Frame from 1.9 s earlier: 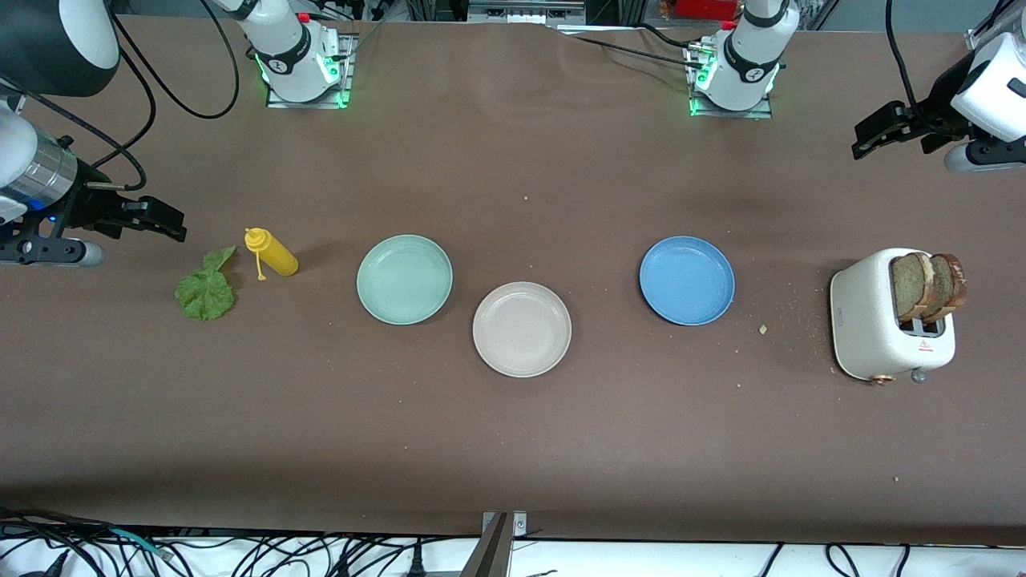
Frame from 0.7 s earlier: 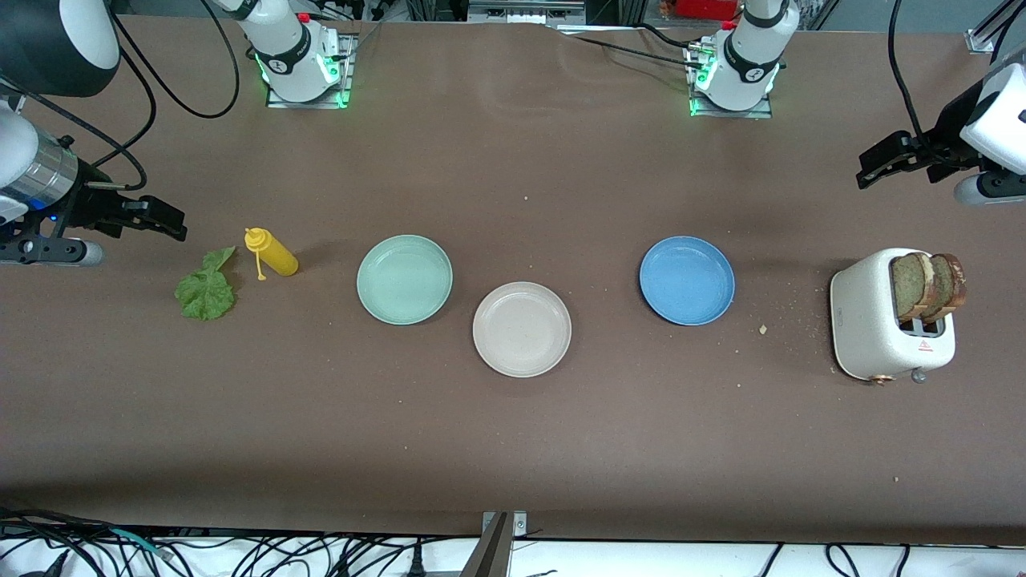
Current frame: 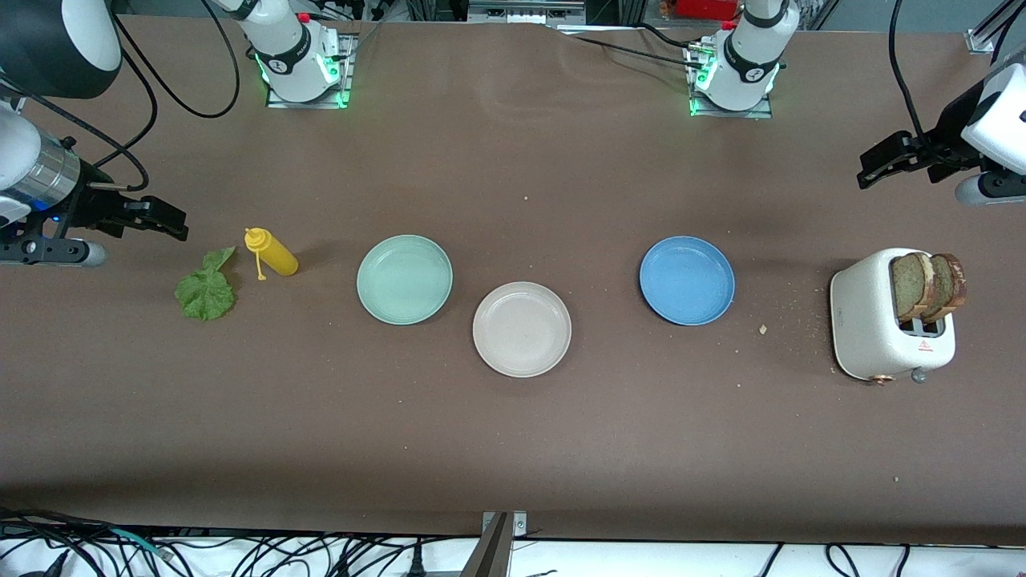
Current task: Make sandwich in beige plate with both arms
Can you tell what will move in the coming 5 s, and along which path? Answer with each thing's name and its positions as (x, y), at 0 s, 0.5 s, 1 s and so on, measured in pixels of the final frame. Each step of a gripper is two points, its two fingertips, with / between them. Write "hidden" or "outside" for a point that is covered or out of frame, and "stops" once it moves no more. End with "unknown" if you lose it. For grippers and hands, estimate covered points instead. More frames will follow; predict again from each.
robot's left gripper: (862, 181)/(927, 175) (863, 181)/(928, 176) (864, 181)/(929, 176) (864, 181)/(929, 176) (864, 182)/(929, 176) (864, 183)/(930, 177) (864, 183)/(930, 177) (864, 184)/(929, 178) (858, 190)/(922, 184) (859, 190)/(923, 184) (878, 200)/(942, 195)

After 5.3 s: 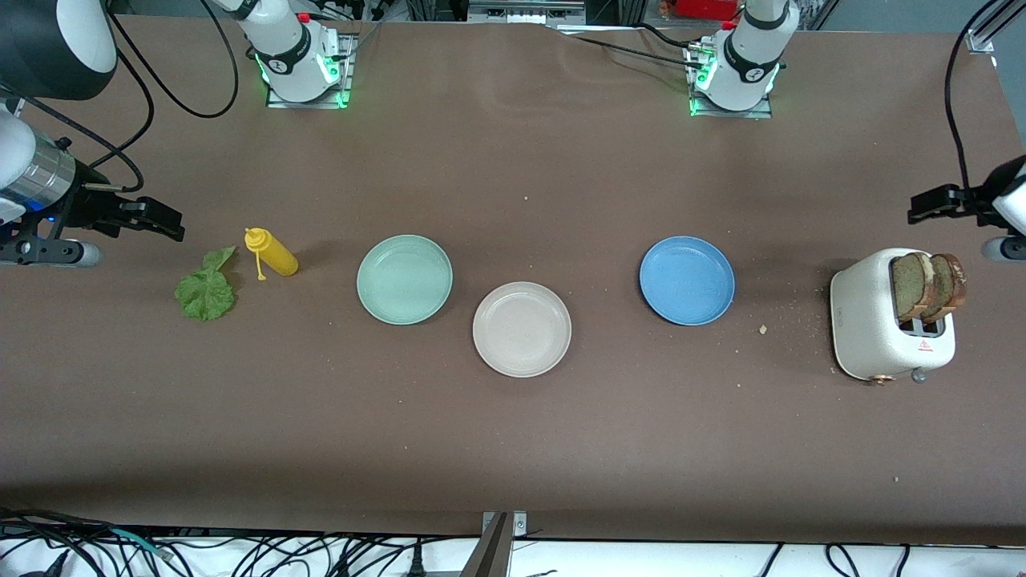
bread slice: (907, 290) (907, 290) (907, 290) (907, 290) (907, 290) (911, 287) (920, 265) (800, 264) (708, 275) (624, 286) (555, 297)
robot's left gripper: (912, 217)/(976, 219) (923, 254)/(983, 255) (905, 279)/(960, 280) (890, 286)/(942, 287) (896, 287)/(924, 289) (919, 283)/(924, 283) (940, 259)/(945, 260) (818, 260)/(821, 262) (713, 264)/(715, 266) (624, 280)/(626, 281) (558, 299)/(560, 300)
robot's right gripper: (120, 232)/(178, 235) (120, 232)/(179, 235) (120, 232)/(179, 235) (120, 232)/(179, 235) (120, 232)/(179, 235) (120, 232)/(179, 235) (119, 233)/(178, 235) (109, 235)/(167, 233) (101, 246)/(151, 233) (134, 257)/(168, 231) (178, 274)/(198, 238)

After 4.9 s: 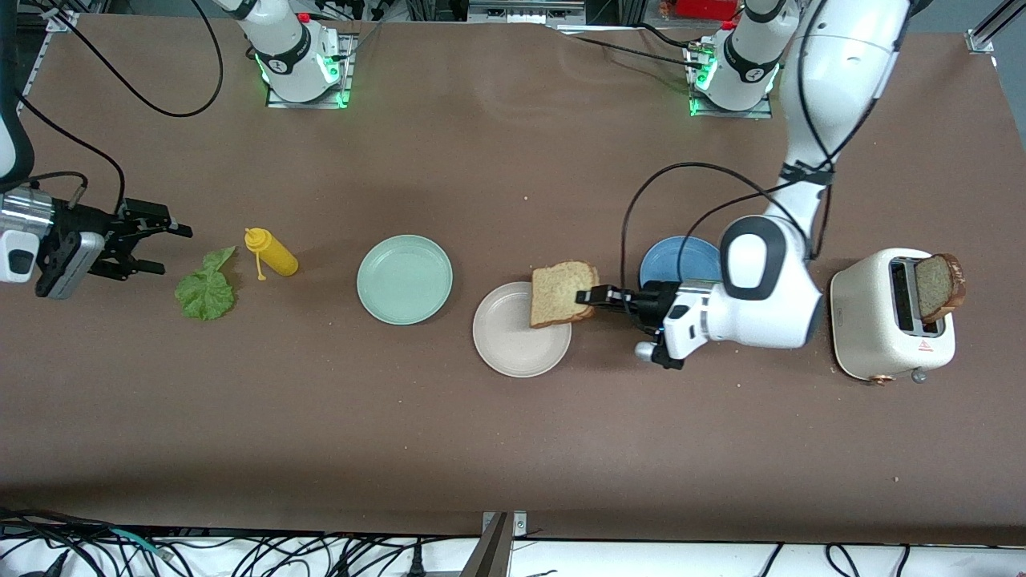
bread slice: (563, 295) (535, 302) (518, 309) (524, 321) (527, 327) stops
yellow mustard bottle: (273, 252) (273, 252) (273, 252) (273, 252) (273, 252) (273, 255) (282, 268) (309, 289) (349, 295) (387, 297) (425, 298)
robot's left gripper: (575, 296)/(577, 297) (533, 304)/(536, 305) (524, 308)/(528, 309) (528, 319)/(551, 326) (560, 349)/(589, 355) (645, 380)/(675, 382) (737, 367)/(776, 375) (795, 356)/(841, 364) (842, 338)/(894, 346) (873, 336)/(929, 342) (887, 332)/(943, 336)
robot's right gripper: (166, 268)/(191, 234) (204, 288)/(218, 248) (227, 274)/(235, 232) (244, 263)/(251, 221) (256, 263)/(265, 222) (276, 272)/(285, 235) (298, 275)/(300, 268) (325, 300)/(327, 295) (363, 310)/(365, 304) (404, 306)/(406, 300) (430, 304)/(433, 299)

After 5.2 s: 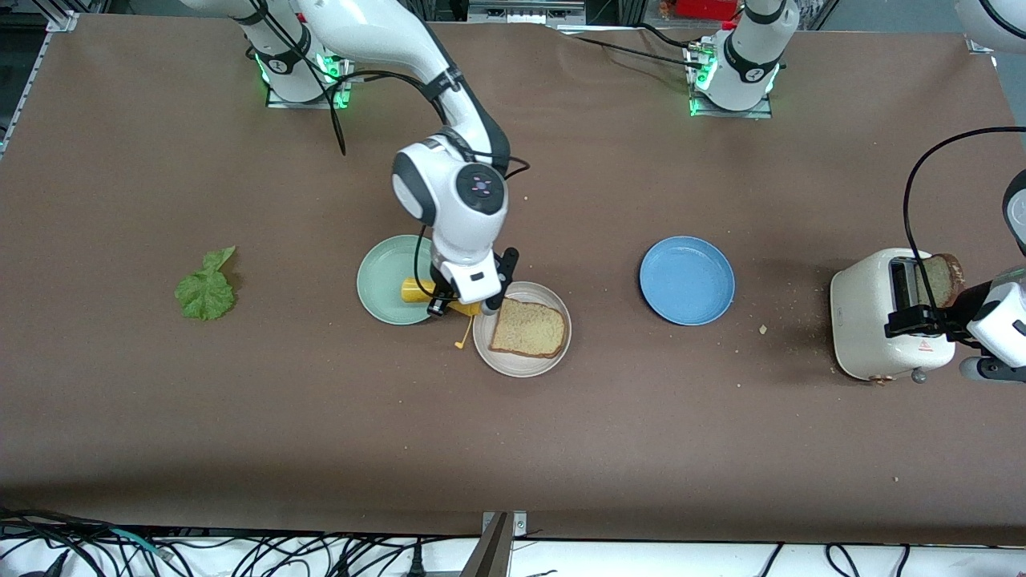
yellow mustard bottle: (438, 298) (445, 294) (434, 299) (372, 296) (302, 293) (255, 288) (266, 279) (277, 270) stops
robot's right gripper: (438, 305)/(441, 300) (439, 301)/(441, 296) (431, 306)/(432, 301) (353, 314)/(356, 308) (274, 305)/(276, 299) (277, 291)/(279, 285) (292, 275)/(294, 269) (300, 272)/(302, 267) (297, 279)/(305, 261) (288, 283)/(299, 257) (261, 275)/(272, 249)

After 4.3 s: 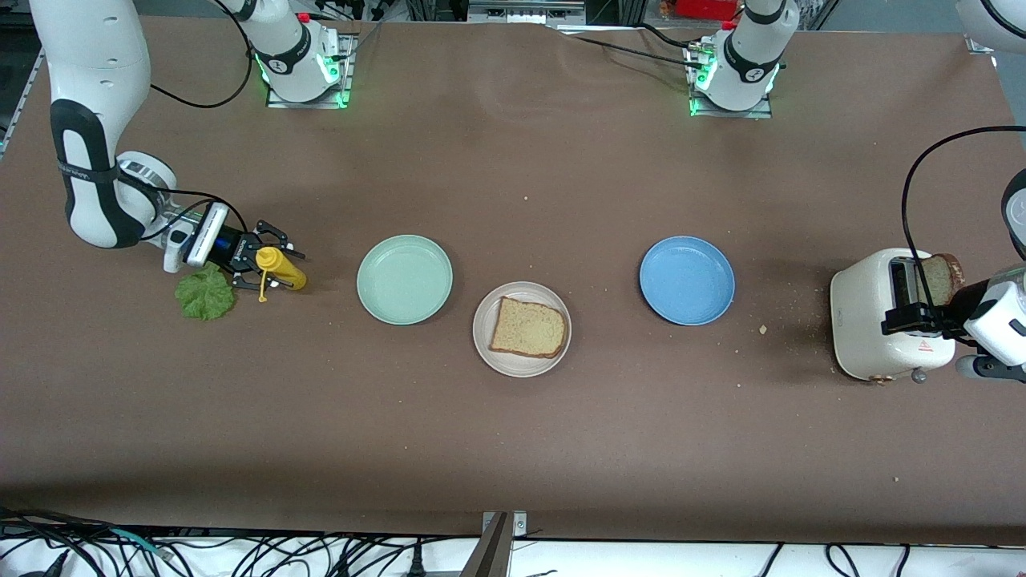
green lettuce leaf: (205, 288) (205, 288) (205, 288) (205, 288) (205, 288) (205, 288) (205, 288) (210, 283) (210, 276) (194, 279) (164, 277)
robot's right gripper: (294, 282)/(305, 257) (277, 278)/(288, 252) (240, 274)/(252, 248) (187, 274)/(212, 246) (128, 269)/(170, 252) (143, 273)/(187, 267) (178, 292)/(217, 287) (194, 289)/(231, 284) (213, 290)/(226, 288) (203, 295)/(203, 295) (177, 294)/(177, 294)

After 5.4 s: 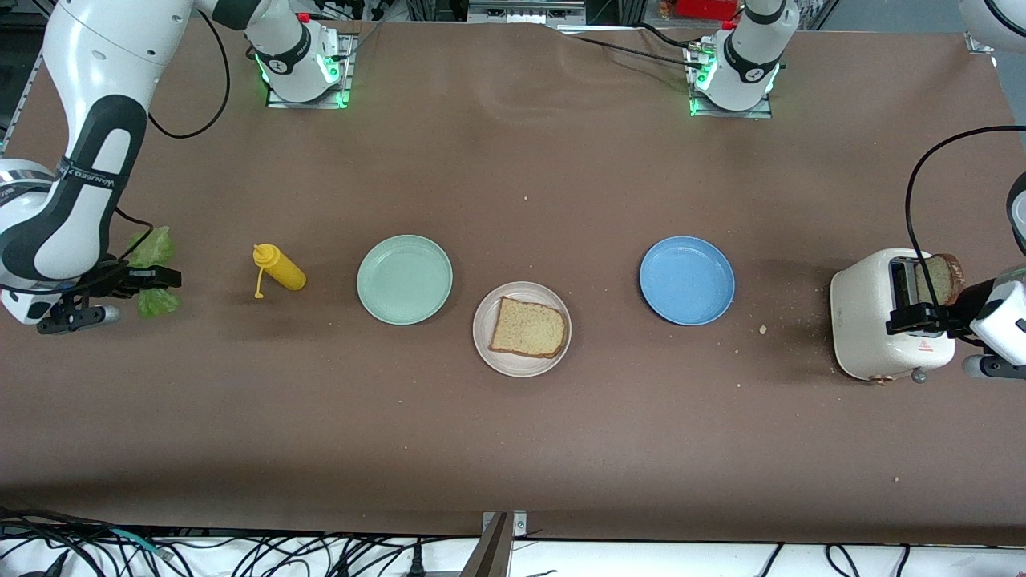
green lettuce leaf: (154, 272) (213, 274) (336, 278) (426, 297) (489, 315) (512, 321) (521, 321) (528, 323) (533, 332) (538, 342) (540, 348)
robot's right gripper: (172, 288)/(172, 288) (229, 282)/(229, 282) (349, 285)/(349, 285) (466, 292)/(466, 292) (486, 331)/(486, 331) (512, 335)/(512, 335) (517, 328)/(521, 334) (511, 315)/(530, 341) (498, 304)/(521, 336) (431, 289)/(463, 321) (266, 271)/(314, 291)

